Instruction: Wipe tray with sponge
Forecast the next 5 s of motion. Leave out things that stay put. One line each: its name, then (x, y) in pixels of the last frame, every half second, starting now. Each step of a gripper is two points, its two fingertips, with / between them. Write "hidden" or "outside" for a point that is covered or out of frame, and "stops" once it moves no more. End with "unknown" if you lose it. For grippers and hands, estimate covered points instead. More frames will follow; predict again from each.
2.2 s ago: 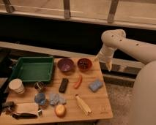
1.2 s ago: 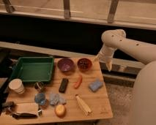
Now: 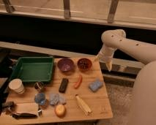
blue sponge: (96, 86) (96, 86) (96, 86) (96, 86) (96, 86) (96, 86) (96, 86) (96, 86) (96, 83) (92, 74) (92, 71)
robot's right gripper: (95, 63)/(111, 70) (95, 69)/(111, 76) (93, 74)/(108, 81) (92, 76)/(107, 83) (93, 78)/(108, 85) (95, 79)/(109, 86) (94, 81)/(107, 89) (96, 84)/(104, 88) (100, 81)/(101, 82) (97, 71)/(98, 72) (95, 70)/(96, 70)

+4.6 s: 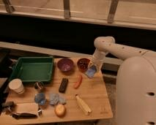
blue sponge: (91, 71) (93, 71) (84, 67) (73, 64) (66, 65) (65, 65) (54, 63) (44, 61) (38, 62) (36, 63) (36, 64)
robot's right gripper: (95, 70)/(96, 70) (96, 70)/(97, 70) (92, 66)/(93, 67) (78, 61)/(78, 61) (68, 61)/(69, 62) (68, 61)/(69, 62) (59, 59)/(60, 59) (43, 57)/(44, 57) (39, 58)/(40, 57) (38, 59)/(39, 59) (38, 61)/(39, 61)

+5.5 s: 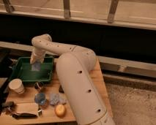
blue sponge: (36, 66) (36, 67) (37, 67) (36, 65) (31, 64) (36, 67) (38, 68) (35, 66) (35, 67) (38, 66) (34, 66)
robot's right gripper: (38, 62)/(39, 62) (37, 62)/(38, 62) (39, 64)/(40, 64) (40, 61)/(40, 61) (33, 60)/(34, 60) (35, 65)/(36, 65) (41, 64)/(42, 64) (35, 61)/(36, 61) (36, 64)/(37, 64) (41, 62)/(42, 62) (34, 61)/(35, 61)

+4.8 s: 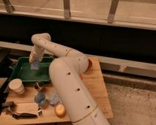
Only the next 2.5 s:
blue sponge: (35, 64) (32, 68) (35, 66) (32, 65) (31, 67) (35, 65)
robot's right gripper: (36, 60)/(37, 60) (34, 64)/(34, 64) (39, 61)/(40, 61) (34, 60)/(35, 60) (30, 65)/(31, 65) (36, 62)/(37, 62)

